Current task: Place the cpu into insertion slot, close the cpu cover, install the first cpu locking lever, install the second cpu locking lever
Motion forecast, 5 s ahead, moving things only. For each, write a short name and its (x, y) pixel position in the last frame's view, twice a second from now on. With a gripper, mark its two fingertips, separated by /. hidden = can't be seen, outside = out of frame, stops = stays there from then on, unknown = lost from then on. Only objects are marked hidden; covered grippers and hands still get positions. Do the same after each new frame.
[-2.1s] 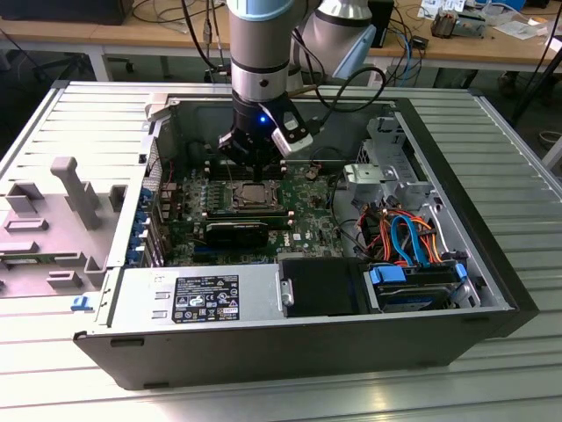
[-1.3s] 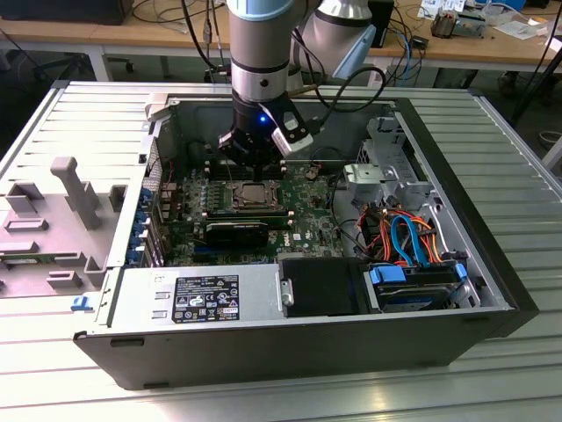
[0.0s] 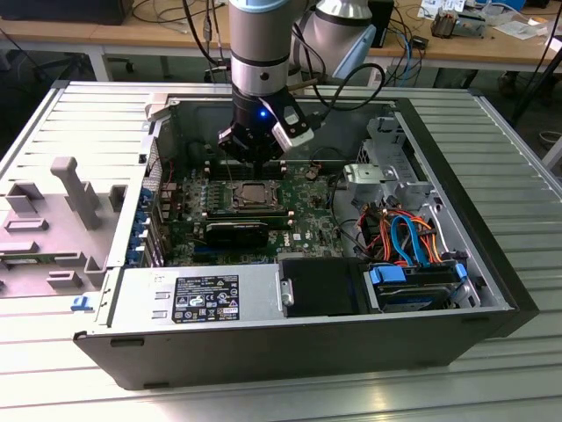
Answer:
gripper: (258, 176)/(257, 176) (258, 174)/(257, 174) (256, 174)/(256, 174) (251, 174)/(251, 174) (250, 174)/(250, 174) (250, 175)/(249, 175) (247, 175)/(246, 175) (245, 175)/(244, 175) (242, 175)/(242, 175) (237, 175)/(237, 175) (231, 175)/(231, 175)

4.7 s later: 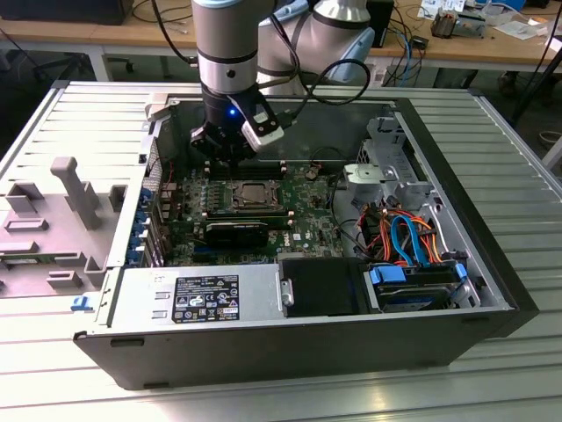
gripper: (235, 175)/(235, 175) (230, 175)/(230, 175) (222, 175)/(221, 175) (219, 172)/(219, 172) (219, 165)/(218, 165) (219, 162)/(218, 162) (219, 161)/(219, 161) (219, 161)/(219, 161) (221, 161)/(221, 161) (224, 161)/(224, 161) (227, 161)/(227, 161)

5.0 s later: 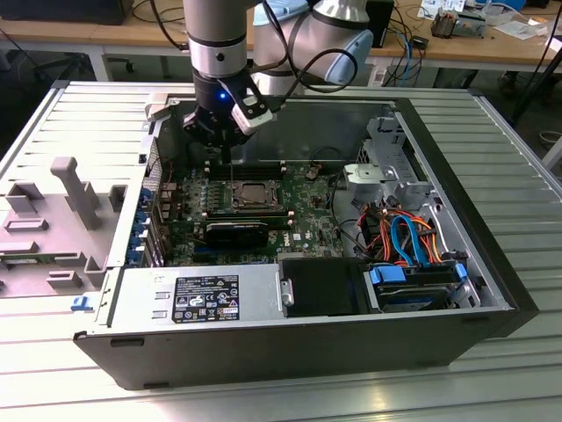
metal cpu locking lever: (232, 173) (244, 172) stops

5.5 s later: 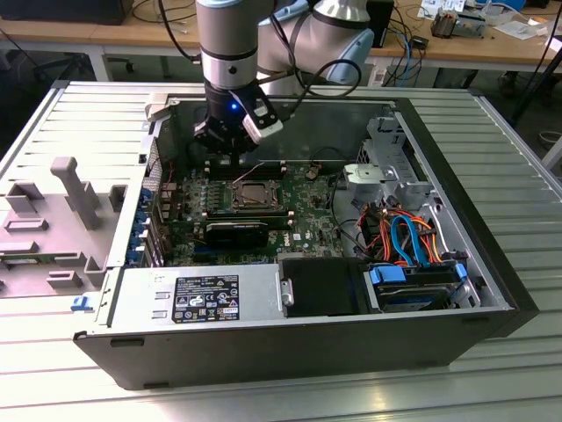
gripper: (235, 168)/(235, 168) (235, 169)/(235, 169) (235, 169)/(235, 169) (235, 170)/(235, 170) (236, 173)/(235, 173) (236, 173)/(236, 173) (237, 173)/(237, 173) (239, 174)/(238, 174) (242, 176)/(241, 176) (246, 177)/(245, 177) (249, 178)/(249, 178)

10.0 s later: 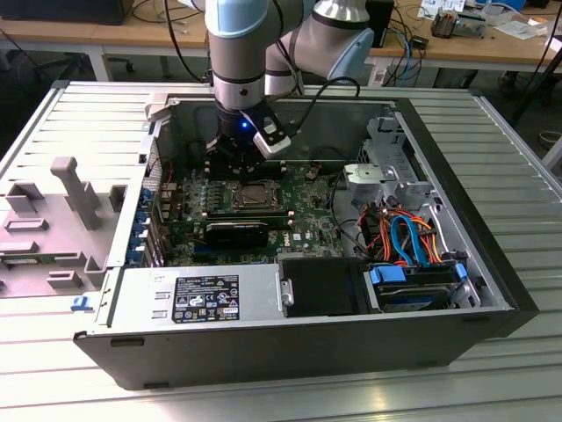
gripper: (244, 181)/(244, 181) (247, 182)/(246, 182) (248, 182)/(248, 182) (248, 178)/(248, 179) (250, 177)/(250, 177) (262, 177)/(262, 177) (267, 180)/(266, 180) (267, 186)/(267, 186) (267, 182)/(267, 182) (268, 177)/(267, 177) (268, 174)/(268, 174)

